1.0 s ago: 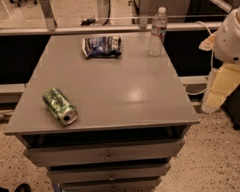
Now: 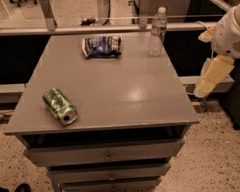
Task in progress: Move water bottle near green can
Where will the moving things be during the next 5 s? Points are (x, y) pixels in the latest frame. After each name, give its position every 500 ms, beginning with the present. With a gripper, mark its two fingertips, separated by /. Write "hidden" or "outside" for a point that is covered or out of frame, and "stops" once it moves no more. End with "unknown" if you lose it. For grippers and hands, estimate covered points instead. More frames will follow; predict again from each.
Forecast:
clear plastic water bottle: (158, 33) (158, 33) (158, 33) (158, 33) (158, 33) (158, 33) (157, 33) (156, 29) (156, 28) (147, 25) (130, 31)
robot gripper with yellow fingers: (197, 95)/(200, 38) (183, 77)/(192, 30) (168, 60)/(185, 22) (161, 52)/(179, 20) (153, 45)/(173, 18) (149, 38)/(166, 18) (149, 32)/(158, 23) (148, 29)/(157, 20) (147, 27)/(156, 20) (138, 25)/(148, 16) (120, 31)/(130, 21)

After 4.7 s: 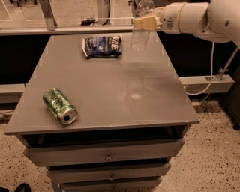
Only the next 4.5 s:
clear plastic water bottle: (143, 23) (123, 35) (107, 50) (93, 63) (84, 69) (79, 72) (76, 73) (75, 73) stops
robot gripper with yellow fingers: (134, 23)/(143, 13) (113, 35)/(124, 25) (96, 49)/(107, 39) (82, 62)/(94, 51) (72, 69)/(84, 56) (67, 73)/(79, 58) (63, 76)/(79, 55) (60, 82)/(82, 52) (60, 90)/(91, 48) (77, 84)/(105, 45)

